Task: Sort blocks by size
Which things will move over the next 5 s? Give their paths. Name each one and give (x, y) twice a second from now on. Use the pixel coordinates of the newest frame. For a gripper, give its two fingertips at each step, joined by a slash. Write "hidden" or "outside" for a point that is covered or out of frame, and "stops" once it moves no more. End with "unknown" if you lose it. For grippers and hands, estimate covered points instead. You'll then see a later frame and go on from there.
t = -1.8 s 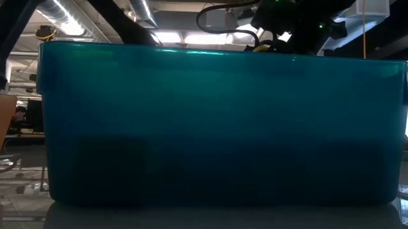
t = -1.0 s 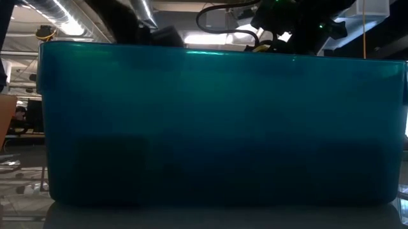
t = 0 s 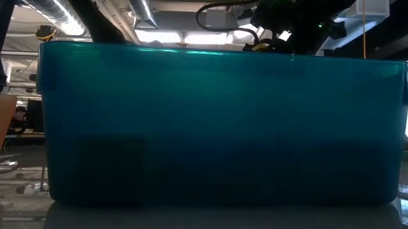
small blue block: hidden hidden (167, 28) (163, 18) hidden hidden hidden hidden hidden hidden hidden
left gripper: (147, 146)/(166, 144) (150, 89)/(172, 87) (150, 32)/(176, 27) (139, 26)/(172, 19) (137, 54)/(174, 46) (153, 111)/(188, 108) (163, 130)/(194, 127) (170, 143)/(198, 140) (175, 147)/(200, 144) stops

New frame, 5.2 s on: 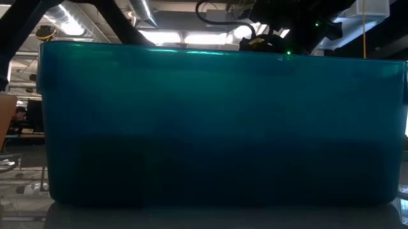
long blue block: hidden hidden hidden hidden hidden hidden hidden (202, 56) (221, 112) (229, 135) (229, 135)
left gripper: (175, 148)/(199, 145) (182, 143)/(204, 140) (182, 142)/(203, 139) (182, 141)/(202, 138) (182, 140)/(201, 137) (181, 105)/(203, 100) (179, 69)/(205, 63) (171, 43)/(202, 29) (133, 56)/(177, 11) (114, 78)/(161, 51) (115, 110)/(154, 106)

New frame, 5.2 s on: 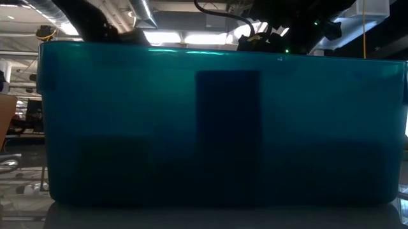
green block: hidden hidden hidden hidden hidden (162, 18) (163, 20) (176, 19) hidden hidden hidden
left gripper: (118, 124)/(153, 121) (113, 145)/(142, 142) (116, 148)/(136, 145) (124, 114)/(140, 111) (139, 54)/(153, 47) (150, 21)/(163, 10) (150, 24)/(165, 11) (154, 25)/(167, 11) (153, 34)/(150, 11) (154, 42)/(146, 16) (152, 47)/(147, 23)
right gripper: (244, 108)/(269, 111) (244, 108)/(269, 111) (243, 108)/(268, 111) (228, 97)/(254, 102) (193, 57)/(223, 74) (173, 24)/(209, 52) (174, 23)/(208, 50) (181, 13)/(201, 33) outside outside outside

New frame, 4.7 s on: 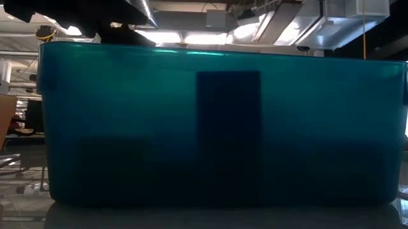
brown wooden block: hidden hidden hidden hidden hidden hidden hidden hidden hidden (175, 18) (101, 11)
left gripper: (156, 45)/(149, 19) (146, 48)/(145, 28) (140, 50)/(142, 33) (140, 50)/(143, 34) (139, 50)/(142, 35) (138, 51)/(142, 37) (136, 53)/(140, 40) (141, 50)/(141, 33) (134, 45)/(145, 20) (103, 35)/(148, 11) (109, 30)/(147, 6)
right gripper: outside outside outside (337, 112)/(369, 115) (321, 135)/(353, 137) (320, 151)/(350, 152) (323, 159)/(347, 160) (310, 139)/(328, 140) (246, 66)/(260, 74) (171, 9)/(179, 24) (98, 3)/(107, 19)

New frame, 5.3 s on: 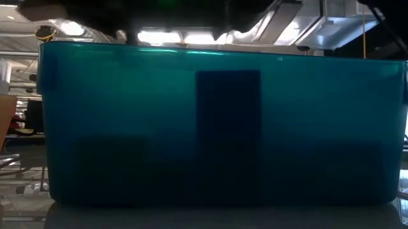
brown wooden block: (43, 11) (4, 17) hidden hidden hidden hidden hidden hidden hidden hidden hidden
left gripper: (131, 45)/(153, 16) (134, 44)/(157, 20) (108, 43)/(147, 22) (122, 18)/(124, 3) (110, 50)/(117, 38) (111, 50)/(118, 39) stops
right gripper: (42, 3)/(51, 20) (2, 6)/(13, 26) (0, 9)/(11, 29) (184, 20)/(190, 3) (288, 50)/(301, 43) (306, 95)/(326, 92) (325, 140)/(352, 142) (332, 153)/(353, 154) (324, 143)/(343, 144) (330, 97)/(349, 98) (363, 22)/(382, 24)

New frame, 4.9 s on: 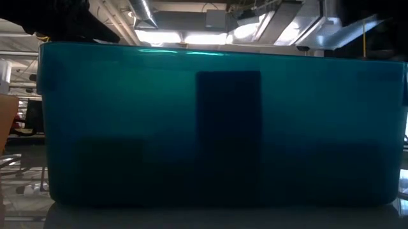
right gripper: (363, 22)/(382, 24) outside outside outside outside (344, 121)/(376, 124) (338, 146)/(370, 149) (341, 159)/(370, 160) (343, 152)/(362, 153) (335, 124)/(354, 126) outside

